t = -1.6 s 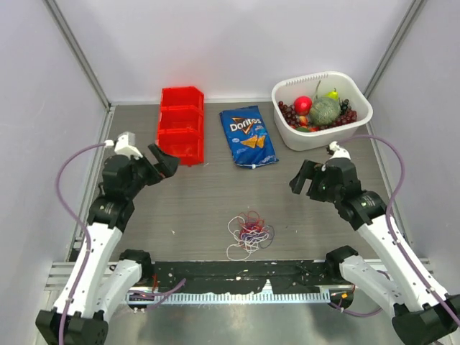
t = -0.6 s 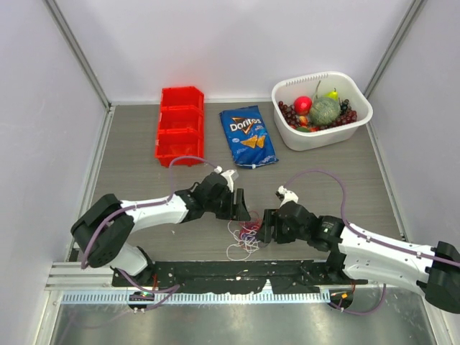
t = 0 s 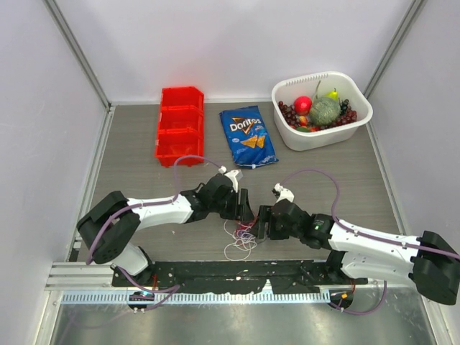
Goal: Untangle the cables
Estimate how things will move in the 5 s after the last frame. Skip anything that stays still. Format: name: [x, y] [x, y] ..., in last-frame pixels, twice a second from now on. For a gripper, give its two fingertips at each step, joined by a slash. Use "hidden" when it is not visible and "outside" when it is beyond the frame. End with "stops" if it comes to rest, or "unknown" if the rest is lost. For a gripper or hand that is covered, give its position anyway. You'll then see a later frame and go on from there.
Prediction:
red cable: [248, 224] [248, 221] [248, 217] [247, 204] [214, 196] [226, 197] [230, 176] [231, 178] [231, 188] [231, 197] [238, 192]
red cable: [247, 226] [247, 225] [248, 223] [254, 216] [203, 216] [228, 221] [246, 208] [245, 207] [236, 210] [227, 214] [236, 212]
white cable: [241, 234] [241, 234] [243, 233] [254, 225] [217, 222] [227, 221] [239, 205] [243, 203] [240, 206] [238, 208] [245, 208]
white cable: [240, 246] [240, 246] [241, 245] [244, 237] [227, 235] [224, 229] [232, 220] [236, 220] [234, 222] [232, 224] [241, 224]
purple cable: [249, 231] [251, 231] [252, 229] [256, 221] [209, 215] [224, 216] [240, 204] [243, 204] [239, 207] [234, 209] [240, 209]
robot's left gripper: [241, 216]/[253, 217] [240, 214]/[251, 216] [243, 212]/[243, 212] [233, 191]/[233, 192] [224, 170]/[224, 170] [226, 163]/[226, 163] [215, 135]/[216, 135] [218, 130]/[218, 130] [217, 130]/[217, 130] [204, 150]/[231, 154] [214, 193]/[232, 199]
robot's right gripper: [251, 232]/[266, 232] [253, 228]/[268, 229] [259, 230]/[264, 231] [275, 219]/[275, 219] [245, 214]/[259, 207] [211, 202]/[216, 199] [258, 200]/[265, 201] [233, 194]/[247, 185] [204, 195]/[212, 185] [224, 174]/[225, 174] [234, 173]/[235, 173]

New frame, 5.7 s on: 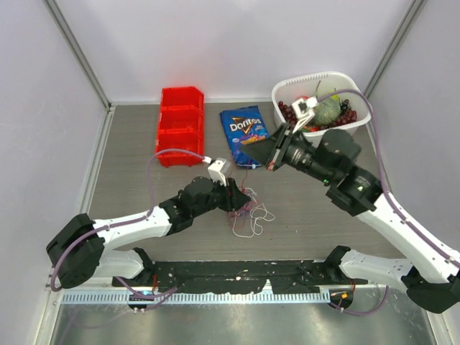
red cable: [247, 185] [268, 156] [285, 133] [298, 116] [309, 100] [279, 125] [251, 160] [224, 195] [210, 214] [214, 213] [218, 212]
red cable: [244, 209] [240, 209] [240, 208] [247, 209] [244, 216] [242, 225] [242, 226] [243, 226] [243, 226] [243, 227] [250, 229]
purple cable: [244, 206] [243, 207] [243, 207] [249, 207] [246, 213] [245, 216] [245, 217] stops
robot's left gripper: [243, 196]/[249, 198] [230, 208]/[239, 210] [223, 211]/[235, 214] [223, 203]/[241, 210] [262, 189]/[274, 195] [232, 184]/[247, 193] [156, 189]/[177, 187] [154, 198]/[178, 192] [162, 206]/[187, 197] [184, 213]/[207, 205] [206, 201]/[229, 197]
robot's right gripper: [240, 147]/[240, 147] [266, 120]/[266, 120] [320, 78]/[320, 78] [315, 64]/[315, 64] [317, 57]/[317, 56] [282, 66]/[282, 65] [184, 140]/[184, 140] [190, 203]/[191, 203] [208, 208]/[223, 205] [229, 209]/[238, 207] [249, 220]/[249, 220]

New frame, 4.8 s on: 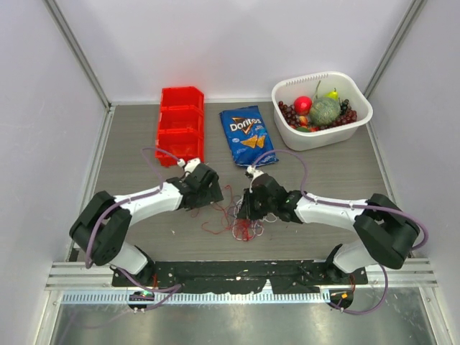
red cable: [216, 212] [220, 213] [220, 213] [198, 155] [182, 142] [181, 146] stops
red cable: [244, 228] [258, 230] [269, 231] stops
white cable: [250, 214] [256, 210] [260, 208] stops
white cable: [247, 224] [255, 222] [261, 221] stops
purple cable: [246, 218] [253, 216] [259, 215] stops
robot's left gripper: [198, 205]/[219, 198] [214, 202]/[234, 201] [218, 200]/[219, 200] [202, 151]/[202, 151] [185, 118]/[185, 118] [183, 143]/[183, 143] [176, 137]/[177, 136] [170, 149]/[181, 141] [176, 134]/[187, 127] [177, 140]/[196, 136] [197, 161]/[213, 156]
robot's right gripper: [239, 216]/[239, 216] [260, 223]/[260, 223] [266, 220]/[266, 220] stops

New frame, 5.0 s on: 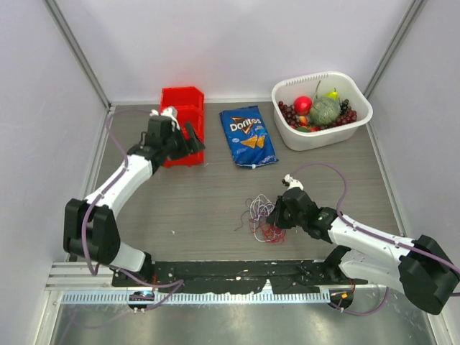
red cable: [272, 232] [270, 232] [271, 232] [271, 232] [265, 216] [251, 184] [244, 176] [238, 168] [197, 157] [151, 153] [212, 174]
white cable: [262, 207] [262, 207] [263, 207] [263, 207] [266, 206] [270, 206] [265, 208] [259, 210] [253, 205] [257, 213] [255, 203]
white cable: [264, 221] [264, 221] [264, 221] [264, 221] [268, 221] [276, 220] [276, 220] [277, 221] [260, 212] [268, 215] [264, 216]
purple cable: [260, 215] [260, 215] [261, 214] [262, 214] [265, 213] [271, 212] [268, 215] [265, 218] [259, 214] [264, 219] [266, 218]
robot's left gripper: [188, 153]/[205, 147] [243, 212]/[253, 214] [249, 219]/[262, 223] [256, 231]/[261, 232] [253, 212]/[253, 212] [213, 153]/[214, 154] [208, 148]/[208, 149] [207, 137]/[208, 137] [157, 105]/[158, 105] [166, 100]/[166, 100] [188, 137]/[189, 137]
robot's right gripper: [268, 220]/[268, 220] [268, 218]/[268, 218] [267, 219]/[267, 219] [266, 219]/[267, 219] [267, 220]/[268, 220] [289, 215]/[290, 215] [264, 205]/[279, 203] [246, 195]/[254, 192] [277, 207]/[283, 208] [241, 191]/[254, 186] [255, 211]/[260, 211]

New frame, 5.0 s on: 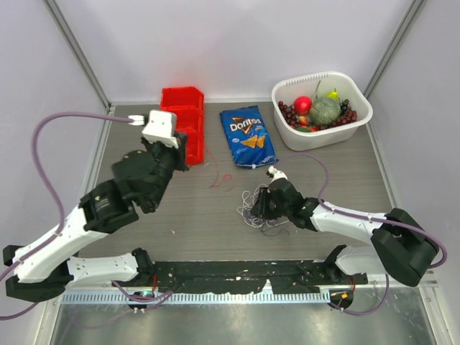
red cable: [214, 172] [194, 192] [186, 209] [184, 213] [184, 211] [190, 207] [184, 185] [181, 161] [181, 149] stops
white cable: [254, 203] [267, 203] stops
white cable: [263, 216] [277, 218] stops
purple cable: [264, 218] [279, 217] stops
robot's left gripper: [186, 134]/[186, 134] [196, 170]/[196, 170] [177, 197]/[178, 197] [163, 211]/[186, 200] [167, 204]/[190, 193] [180, 203]/[185, 200] [177, 183]/[178, 183] [169, 144]/[170, 144] [177, 134]/[178, 134] [174, 147]/[174, 147] [169, 145]/[176, 142]
robot's right gripper: [252, 211]/[256, 211] [276, 209]/[281, 210] [276, 208]/[281, 210] [275, 209]/[280, 210] [275, 209]/[280, 210] [275, 209]/[280, 210] [276, 209]/[281, 210] [275, 209]/[280, 210] [276, 206]/[281, 207] stops

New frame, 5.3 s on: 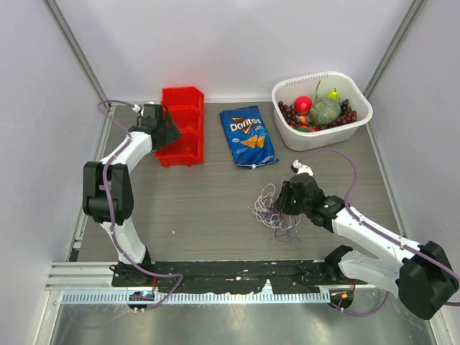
white cable: [267, 203] [267, 203] [267, 203] [266, 201] [253, 181] [225, 147] [210, 145] [191, 134] [180, 128] stops
white cable: [277, 218] [277, 218] [277, 218] [277, 218] [276, 214] [278, 207] stops
purple cable: [279, 217] [279, 217] [279, 217] [279, 217] [281, 214] [287, 209] stops
robot's left gripper: [162, 146]/[178, 138] [191, 149]/[210, 143] [253, 196]/[263, 196] [261, 196]/[261, 196] [252, 163]/[253, 163] [210, 115]/[210, 115] [206, 122]/[206, 122] [172, 108]/[172, 107] [171, 105]/[171, 104] [171, 109]/[172, 109] [167, 120]/[178, 109]
robot's right gripper: [275, 205]/[280, 205] [281, 202]/[287, 203] [275, 206]/[283, 207] [269, 207]/[281, 208] [277, 207]/[280, 208] [292, 203]/[293, 204] [292, 202]/[294, 202] [290, 202]/[292, 203] stops

